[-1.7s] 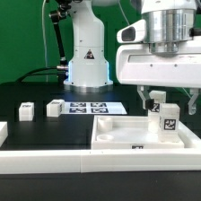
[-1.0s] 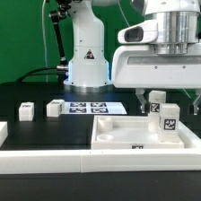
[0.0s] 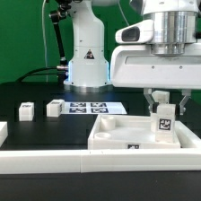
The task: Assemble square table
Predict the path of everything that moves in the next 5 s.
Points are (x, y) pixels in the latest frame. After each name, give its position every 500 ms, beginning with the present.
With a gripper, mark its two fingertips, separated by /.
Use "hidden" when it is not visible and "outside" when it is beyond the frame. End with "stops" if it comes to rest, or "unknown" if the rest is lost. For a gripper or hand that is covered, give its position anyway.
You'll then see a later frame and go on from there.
white square tabletop: (135, 135) (127, 132) (125, 132) stops
white table leg: (165, 123) (153, 122) (150, 122) stops
gripper: (158, 112)/(175, 113) (147, 111)/(162, 113) (141, 107)/(173, 112) (144, 94)/(180, 97) (144, 97)/(180, 100) (116, 83)/(149, 84) (108, 83)/(142, 84) (78, 94)/(110, 97) (74, 106)/(105, 110) (74, 112)/(104, 116) (74, 113)/(103, 117)

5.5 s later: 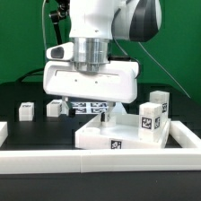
white square tabletop: (125, 132) (125, 132) (124, 132) (123, 132) (123, 132) (124, 130) (124, 127) (119, 125) (114, 124) (109, 123) (107, 123)
white table leg: (150, 122) (150, 122) (149, 122) (149, 122) (149, 122) (155, 118) (158, 112) (155, 108) (149, 105) (143, 101) (137, 101)
white table leg: (159, 108) (159, 108) (158, 108) (157, 108) (157, 108) (150, 104) (139, 100) (132, 98) hidden hidden (87, 98)
gripper: (73, 117)/(101, 120) (76, 124)/(104, 128) (87, 125)/(94, 127) (89, 126)/(92, 126) (89, 126)/(91, 126) (87, 125)/(90, 126) (85, 125)/(88, 125) (85, 124)/(87, 124) (89, 124)/(91, 124) (91, 125)/(93, 124) (103, 130)/(104, 130)

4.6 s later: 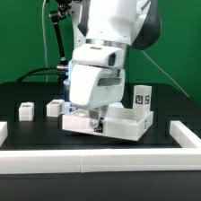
white square tabletop: (108, 122) (107, 124) (118, 127) (128, 131) (139, 134) (144, 136) stops
white table leg: (142, 101) (135, 100) hidden hidden hidden hidden hidden (160, 109) stops
white table leg: hidden (87, 98) (93, 100) (98, 103) (104, 106) (108, 107) stops
gripper: (95, 126)/(96, 126) (103, 130)/(103, 130) (118, 134)/(117, 133) (119, 134)/(119, 133) (138, 141)/(137, 140) (145, 146)/(144, 145) (132, 141)/(127, 130) (113, 112)/(112, 103) (85, 91)/(88, 86) (78, 93)/(90, 89) (50, 92)/(75, 90)

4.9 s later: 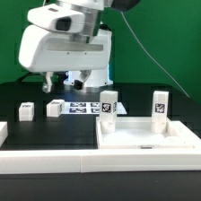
white table leg: (56, 108) (56, 108) (56, 108) (56, 108) (56, 108) (56, 108) (56, 108) (56, 108) (56, 108) (56, 108) (57, 103)
gripper: (53, 92)/(76, 89) (51, 92)/(80, 92) (41, 91)/(69, 91) (39, 93)/(68, 92) (40, 95)/(67, 94) (36, 96)/(62, 95) (37, 98)/(63, 97) (40, 102)/(65, 101) (41, 105)/(66, 105) (42, 108)/(66, 108) (48, 109)/(61, 109)

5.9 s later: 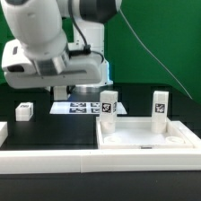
white table leg: (62, 92) (58, 89) (50, 93) (56, 95) (54, 95) (77, 97) (103, 98) (141, 97) (150, 101) (160, 105) (173, 110)
gripper: (54, 95)/(66, 94) (50, 92)/(62, 92) (41, 91)/(55, 91) (44, 90)/(59, 90) (42, 87)/(57, 89) (78, 86)/(94, 87) (88, 88)/(104, 89) (131, 87)/(148, 87) (136, 88)/(153, 88) (151, 94)/(168, 93) (164, 98)/(181, 98)

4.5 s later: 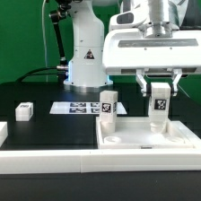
white table leg: (160, 105) (173, 110) (176, 113) (178, 117) (178, 120) stops
gripper: (151, 94)/(168, 93) (164, 98)/(181, 98) (171, 101)/(187, 100) (172, 105)/(189, 105) (172, 108)/(188, 108) (170, 109)/(190, 110) (161, 110)/(197, 110) (157, 101)/(194, 101) (158, 103)/(195, 102) (157, 105)/(194, 104) (160, 107)/(198, 106)

